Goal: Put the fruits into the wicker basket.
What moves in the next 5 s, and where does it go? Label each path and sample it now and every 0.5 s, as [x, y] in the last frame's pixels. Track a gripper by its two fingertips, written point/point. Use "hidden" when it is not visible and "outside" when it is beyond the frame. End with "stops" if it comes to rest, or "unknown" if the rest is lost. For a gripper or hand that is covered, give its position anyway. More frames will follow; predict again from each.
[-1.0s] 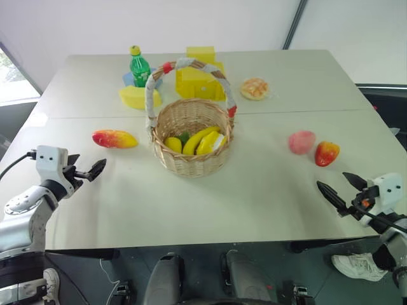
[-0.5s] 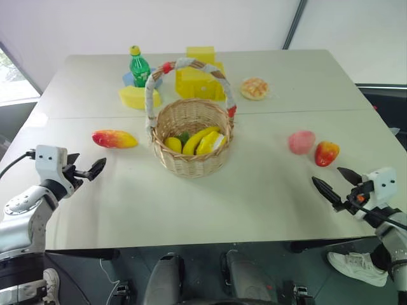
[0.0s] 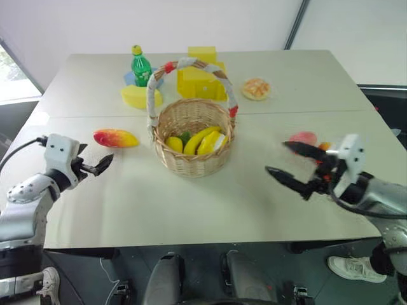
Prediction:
red-yellow mango: [115, 139] [115, 139] [115, 137] [122, 121] [186, 115] [199, 126] [197, 133] [196, 140] stops
red-yellow apple: [327, 154] [327, 154] [327, 154] [327, 154] [327, 154] [327, 154] [327, 154] [327, 154] [281, 141] [222, 126] [185, 129]
left gripper: [88, 144]/[114, 154] [103, 132]/[113, 152] [116, 129]/[122, 144] [123, 112]/[131, 126] [183, 102]/[196, 120] [201, 106]/[216, 130] [209, 117]/[225, 143] [218, 128]/[233, 156] [199, 128]/[215, 154] [174, 126]/[191, 150] [167, 125]/[184, 147]
right gripper: [265, 167]/[282, 143] [209, 192]/[218, 154] [206, 192]/[216, 153] [209, 188]/[220, 150] [221, 171]/[234, 136] [247, 163]/[263, 137] [280, 157]/[299, 142] [314, 151]/[335, 146] [269, 143]/[287, 133] [212, 133]/[228, 116] [193, 137]/[209, 106]

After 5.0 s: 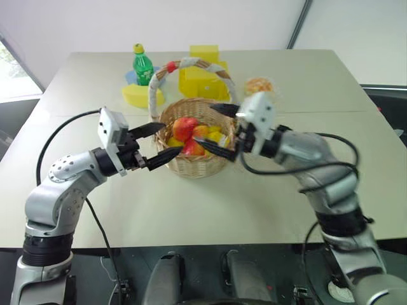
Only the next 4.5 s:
red-yellow mango: [196, 142] [193, 140] [193, 140] [193, 140] [193, 140] [194, 140] [194, 139] [224, 133] [271, 123] [319, 112]
red-yellow apple: [185, 129] [186, 128] [186, 128] [186, 128] [186, 127] [188, 127] [189, 126] [219, 121] [266, 113] [313, 106]
pink peach: hidden [301, 142] [303, 142] [241, 140] [197, 126] [186, 125] [176, 124] [204, 118] [253, 108] [303, 98]
wicker basket: [192, 127] [192, 127] [192, 127] [192, 127] [192, 127] [192, 127] [192, 127] [223, 120] [272, 112] [321, 104]
left gripper: [167, 125]/[184, 147] [186, 123]/[202, 147] [190, 125]/[206, 149] [162, 125]/[178, 148] [156, 126]/[172, 147] [163, 126]/[179, 147] [170, 125]/[187, 147] [175, 125]/[192, 147] [179, 124]/[195, 147] [183, 124]/[198, 146]
right gripper: [193, 137]/[209, 106] [284, 137]/[308, 131] [286, 139]/[307, 132] [222, 148]/[245, 125] [191, 130]/[214, 108] [203, 120]/[226, 103] [216, 111]/[238, 98] [252, 107]/[270, 102] [303, 107]/[321, 105] [354, 107]/[372, 108]

